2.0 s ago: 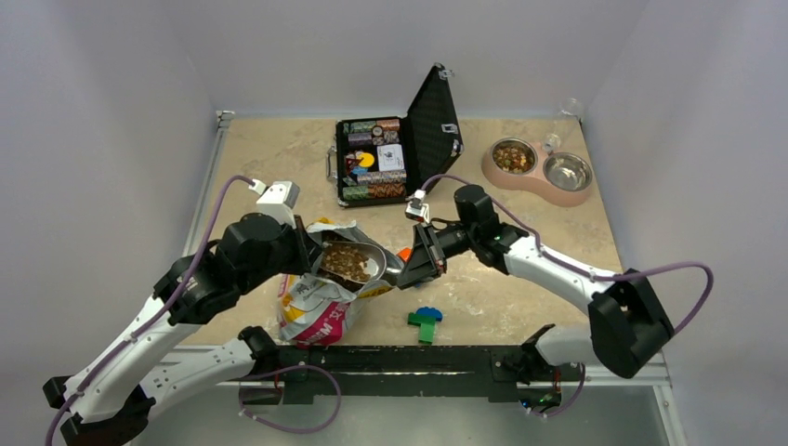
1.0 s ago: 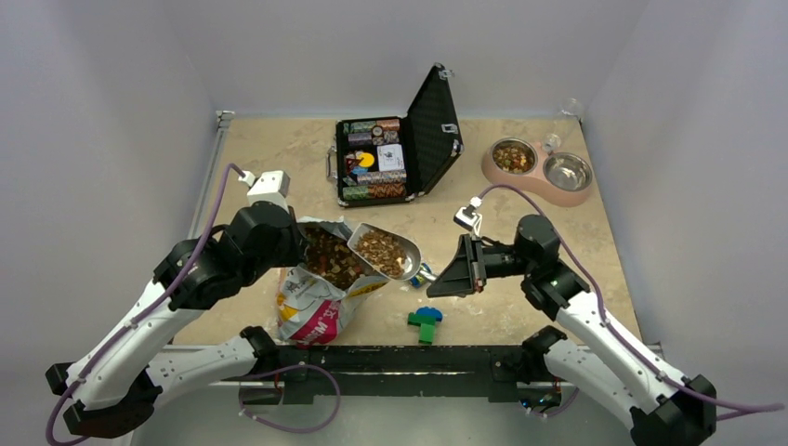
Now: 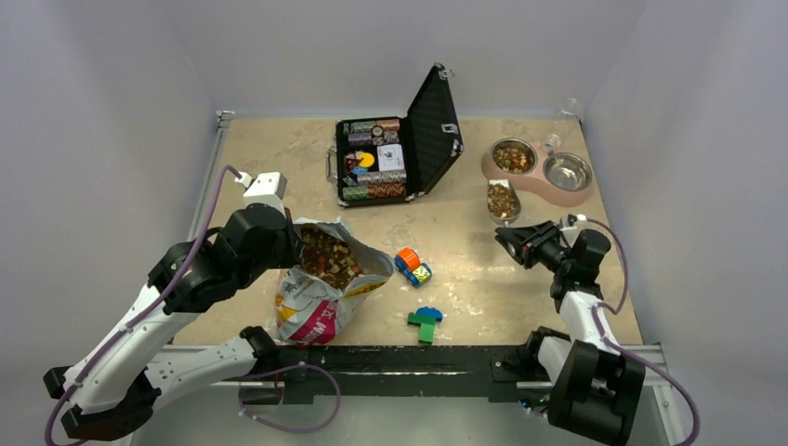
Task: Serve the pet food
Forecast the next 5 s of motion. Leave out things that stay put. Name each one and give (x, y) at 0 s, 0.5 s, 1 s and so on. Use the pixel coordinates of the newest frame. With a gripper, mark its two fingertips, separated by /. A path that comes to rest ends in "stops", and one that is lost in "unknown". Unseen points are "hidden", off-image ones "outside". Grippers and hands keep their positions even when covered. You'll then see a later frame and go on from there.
metal scoop: (502, 203) (550, 170) (558, 173) (566, 174) (571, 165) (570, 169) (572, 171) (568, 172) (567, 172) (565, 171) (567, 186)
robot's right gripper: (496, 230)/(496, 235) (535, 192)/(534, 197) (547, 182)/(546, 188) (555, 172)/(554, 178) (563, 158)/(562, 164) (562, 159)/(561, 165) (565, 163)/(563, 170) (561, 167)/(559, 173) (557, 168)/(555, 175) (554, 167)/(552, 173) (547, 195)/(547, 201)

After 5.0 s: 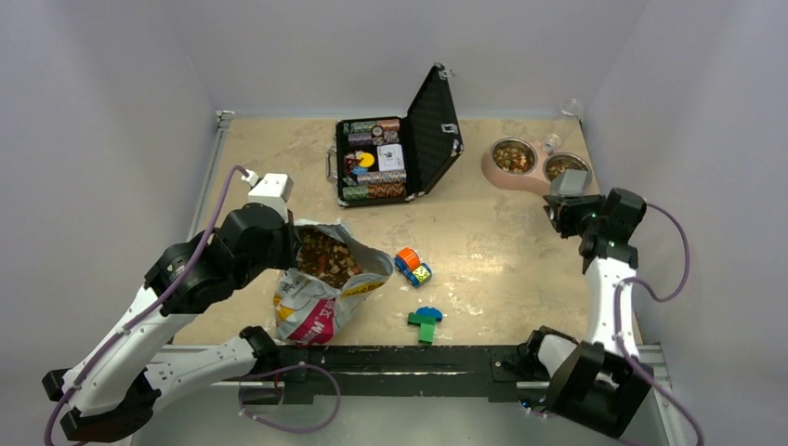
metal scoop: (568, 187) (509, 212) (449, 237) (390, 262) (379, 259) (370, 255) (362, 254) (359, 257) (361, 257) (373, 254) (393, 256)
pet food bag: (325, 281) (332, 284) (339, 287) (346, 289) (341, 287) (337, 284) stops
robot's left gripper: (301, 242)/(301, 242) (328, 248)/(328, 248) (357, 256)/(357, 256) (366, 264)/(366, 264) (364, 256)/(364, 256) (348, 249)/(348, 249) (328, 246)/(328, 246) (328, 247)/(328, 247) (326, 247)/(326, 247) (327, 247)/(327, 247) (337, 245)/(337, 245)
robot's right gripper: (545, 198)/(545, 205) (474, 280)/(477, 282) (469, 309)/(472, 308) (419, 282)/(425, 282) (390, 273)/(396, 270) (368, 263)/(372, 265) (404, 274)/(406, 275) (386, 274)/(389, 276) (389, 273)/(391, 275) (413, 271)/(414, 274) (429, 277)/(430, 280)

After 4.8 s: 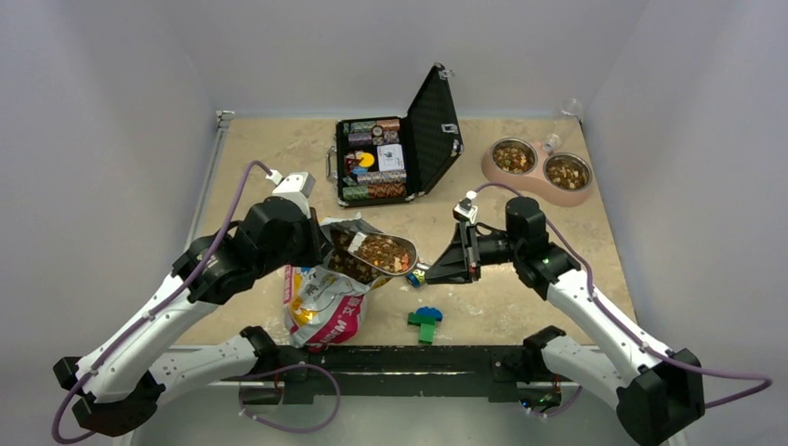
metal scoop: (388, 255) (402, 257) (433, 210) (462, 195) (496, 179) (522, 168) stops
pet food bag: (334, 282) (334, 282) (334, 279) (333, 277) (332, 276) (335, 264) stops
robot's left gripper: (333, 245)/(333, 245) (330, 243)/(330, 243) (320, 241)/(320, 241) (313, 240)/(313, 240) (317, 237)/(317, 237) (321, 222)/(321, 222) stops
robot's right gripper: (426, 276)/(427, 279) (439, 285)/(439, 288) (460, 247)/(460, 250) (479, 222)/(480, 226) (506, 198)/(507, 203) (530, 176)/(530, 182) (535, 169)/(537, 175) (527, 165)/(530, 171) (527, 167)/(531, 172) (519, 166)/(523, 172) (520, 172)/(523, 178)

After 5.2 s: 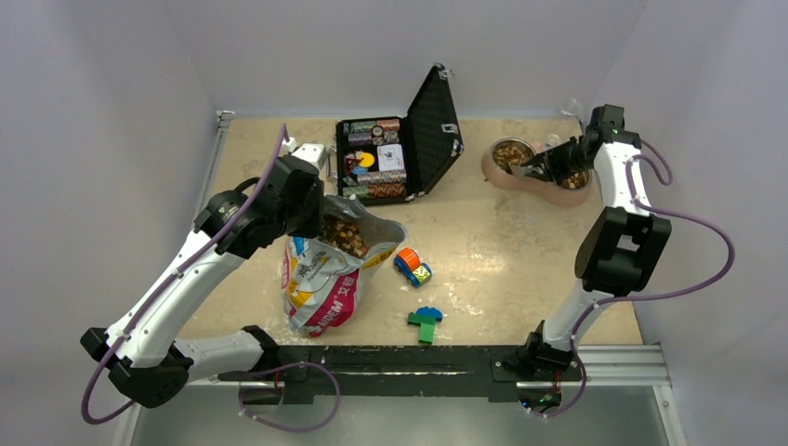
metal scoop: (529, 168) (527, 165) (526, 165) (525, 165) (524, 162) (524, 157) (523, 152) (528, 150) (475, 209) (434, 258) (400, 271)
pet food bag: (335, 262) (335, 263) (334, 263) (334, 264) (333, 264) (333, 264) (333, 265) (337, 268) (346, 274) stops
robot's left gripper: (321, 222)/(321, 222) (319, 222)/(319, 222) (319, 223)/(319, 223) (320, 224)/(320, 224) (320, 225)/(320, 225) (318, 225)/(318, 225) (316, 226)/(316, 226) (329, 231)/(329, 231) (358, 243)/(358, 243) (361, 244)/(361, 244) (369, 256)/(369, 256)
robot's right gripper: (523, 168)/(525, 174) (522, 166)/(523, 173) (525, 166)/(527, 172) (519, 169)/(522, 175) (518, 170)/(524, 174) (509, 165)/(516, 167) (519, 161)/(525, 163) (521, 172)/(528, 175) (489, 247)/(494, 249) (468, 294)/(471, 295) (424, 274)/(430, 275)

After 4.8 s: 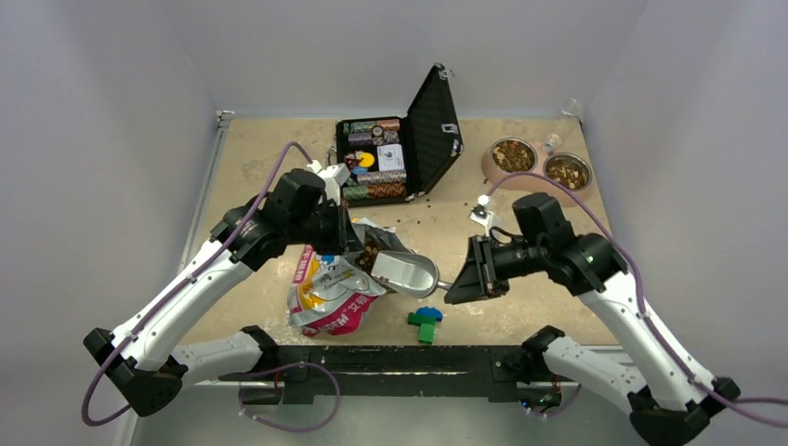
metal scoop: (409, 275) (383, 263) (363, 255) (358, 257) (358, 260) (349, 254) (352, 253) (352, 253) (365, 248) (391, 233) (437, 206)
pet food bag: (342, 278) (344, 281) (341, 281) (331, 280) stops
robot's left gripper: (364, 249)/(364, 249) (369, 255)/(369, 255) (359, 252)/(359, 252) (331, 246)/(331, 246) (321, 244)/(321, 244) (318, 244)/(318, 244) (316, 246)/(316, 246) (311, 248)/(311, 248) (312, 246)/(312, 246) stops
robot's right gripper: (445, 299)/(449, 300) (418, 277)/(424, 276) (371, 278)/(378, 278) (391, 275)/(393, 277) (389, 276)/(390, 279) (389, 278)/(391, 281) (390, 268)/(391, 273) (391, 267)/(392, 271) (405, 272)/(406, 274) (426, 272)/(426, 273) (454, 236)/(455, 239)

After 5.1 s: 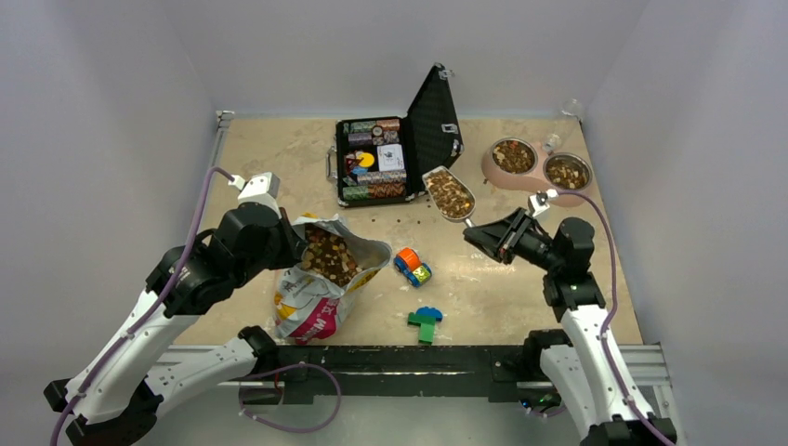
metal scoop: (452, 197) (504, 200) (558, 177) (572, 181) (574, 186) (574, 185) stops
robot's right gripper: (464, 232)/(465, 235) (506, 224)/(506, 229) (553, 197)/(553, 203) (571, 193)/(571, 200) (576, 191)/(576, 198) (574, 181)/(575, 187) stops

